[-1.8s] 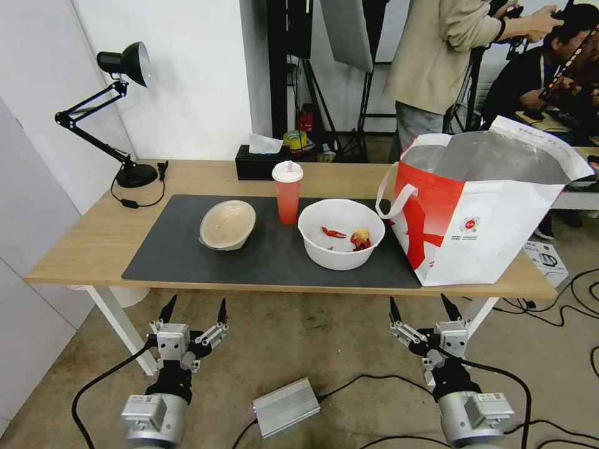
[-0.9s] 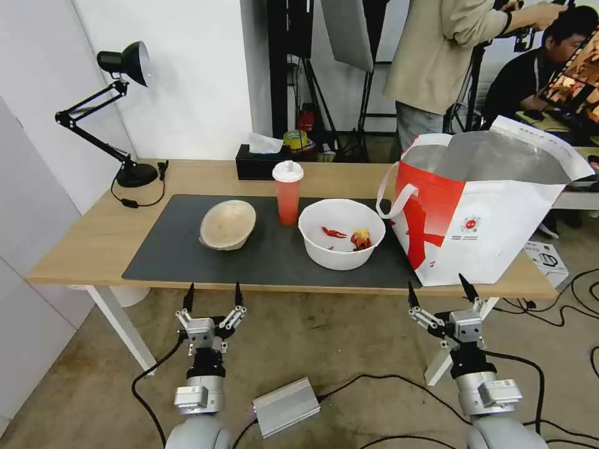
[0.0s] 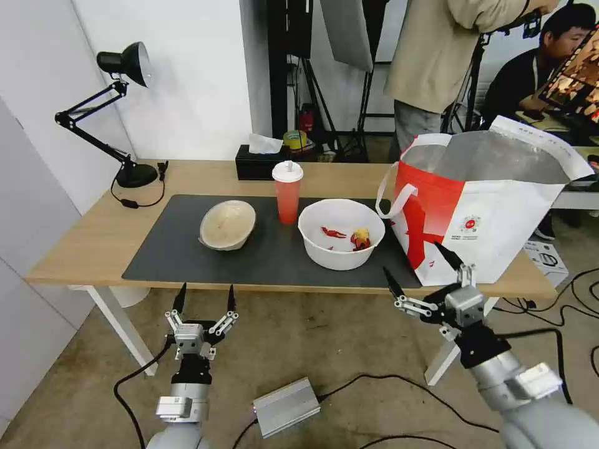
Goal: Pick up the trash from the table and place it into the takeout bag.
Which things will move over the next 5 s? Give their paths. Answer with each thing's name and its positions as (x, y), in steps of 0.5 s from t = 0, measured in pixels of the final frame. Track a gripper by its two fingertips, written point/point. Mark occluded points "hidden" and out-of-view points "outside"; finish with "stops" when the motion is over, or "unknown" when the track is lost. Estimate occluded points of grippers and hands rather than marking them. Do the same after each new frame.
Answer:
robot's left gripper: (184, 286)/(232, 287) (190, 290)/(237, 291) (194, 293)/(240, 293) (196, 292)/(241, 292) (197, 294)/(242, 295) (200, 295)/(243, 296) (202, 297)/(245, 297) stops
robot's right gripper: (440, 248)/(388, 271) (413, 211)/(372, 245) (380, 227)/(349, 262) (362, 231)/(337, 269) (355, 230)/(333, 267) (353, 221)/(332, 256) (354, 228)/(333, 261) (353, 233)/(333, 265) (352, 235)/(333, 267) (351, 239)/(332, 270) (350, 241)/(333, 267)

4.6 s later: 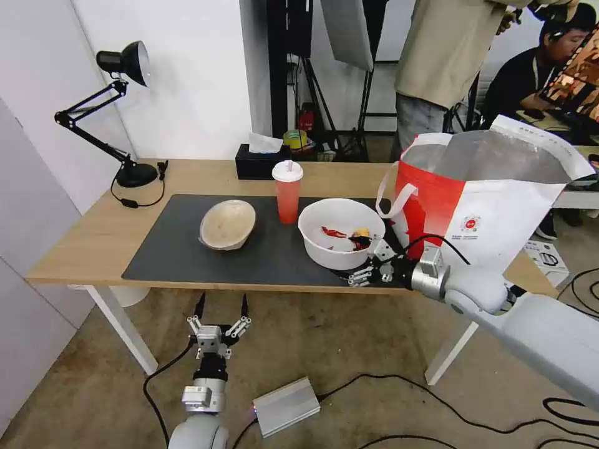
white plastic bowl with food scraps: (341, 234) (348, 230) (356, 225) (360, 223) (360, 224) (360, 227) (358, 224) (357, 224) (357, 227) (358, 229) (359, 232)
robot's left gripper: (204, 296)/(246, 296) (206, 296)/(248, 296) (207, 296)/(249, 297) (209, 298)/(250, 298) (209, 298)/(251, 298) (212, 298)/(254, 298) (214, 297)/(255, 298) (212, 298)/(254, 299) (211, 299)/(253, 300) (214, 299)/(256, 300) (217, 299)/(259, 301)
robot's right gripper: (351, 239)/(332, 270) (349, 242)/(334, 266) (343, 250)/(339, 257) (342, 253)/(342, 253) (342, 250)/(342, 250) (343, 248)/(343, 248) (340, 244)/(340, 244) (340, 247)/(340, 248) (335, 260)/(335, 260) (340, 266)/(340, 266) (344, 264)/(344, 264)

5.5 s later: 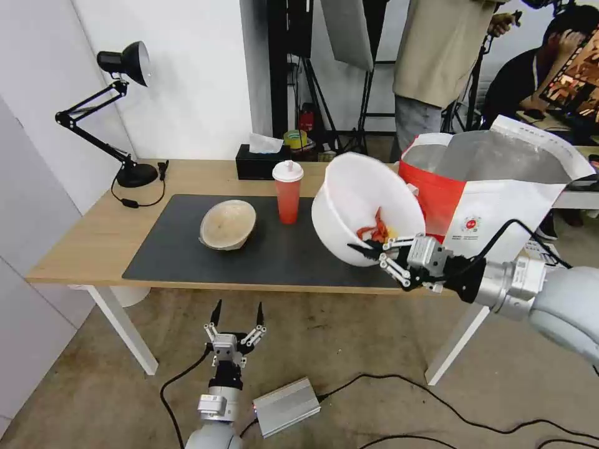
white plastic bowl with food scraps: (368, 210) (396, 169) (423, 131) (461, 101) (496, 85) (521, 87) (528, 98) (524, 114) (509, 126) (506, 119) (502, 119)
robot's right gripper: (351, 244)/(351, 244) (378, 201)/(378, 202) (405, 163)/(405, 164) (441, 128)/(441, 128) (473, 112)/(473, 112) (493, 113)/(493, 113) (499, 122)/(499, 122) (500, 130)/(500, 130) (486, 142)/(486, 142) (478, 137)/(478, 137) (474, 136)/(474, 136)

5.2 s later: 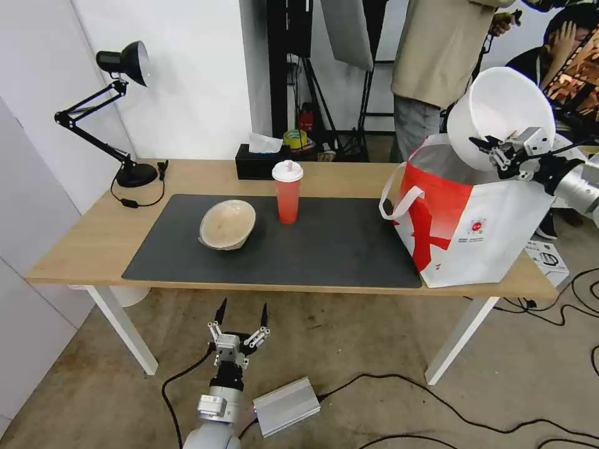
white plastic bowl with food scraps: (501, 120) (494, 122) (488, 144) hidden hidden hidden hidden hidden hidden hidden hidden
robot's left gripper: (225, 302)/(266, 306) (225, 302)/(266, 306) (227, 302)/(268, 306) (228, 301)/(269, 305) (227, 301)/(269, 305) (224, 300)/(266, 304) (210, 300)/(253, 304) (193, 297)/(240, 300) (181, 298)/(230, 299) (177, 293)/(226, 294) (175, 289)/(224, 290)
robot's right gripper: (472, 138)/(472, 138) (466, 140)/(466, 140) (469, 135)/(457, 147) (483, 125)/(451, 155) (486, 127)/(453, 158) (486, 127)/(451, 160) (491, 108)/(445, 148) (496, 92)/(443, 131) (469, 115)/(417, 147) (455, 165)/(402, 190) (455, 208)/(402, 228)

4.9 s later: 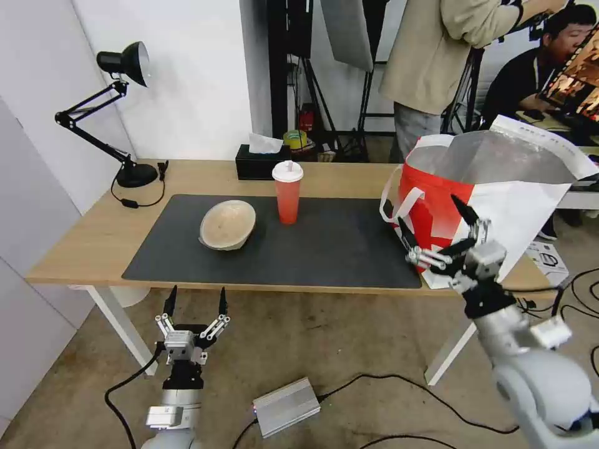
robot's right gripper: (454, 200)/(401, 221) (454, 238)/(403, 254) (446, 257)/(395, 273) (442, 262)/(392, 278) (433, 260)/(383, 278) (418, 231)/(372, 250) (407, 213)/(366, 232) (391, 206)/(354, 224) (377, 205)/(343, 221) (362, 202)/(330, 216) (339, 203)/(310, 216)

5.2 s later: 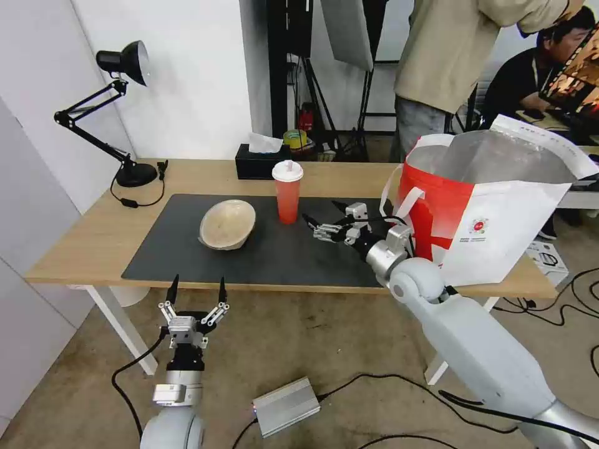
robot's left gripper: (177, 278)/(224, 280) (176, 279)/(222, 280) (177, 282)/(222, 283) (177, 283)/(222, 284) (178, 284)/(223, 285) (182, 282)/(226, 284) (187, 285)/(230, 287) stops
robot's right gripper: (332, 202)/(303, 215) (322, 199)/(294, 212) (316, 195)/(288, 208) (310, 197)/(283, 210) (310, 197)/(282, 210) (311, 197)/(283, 210) (310, 196)/(283, 209) (311, 195)/(284, 207) stops

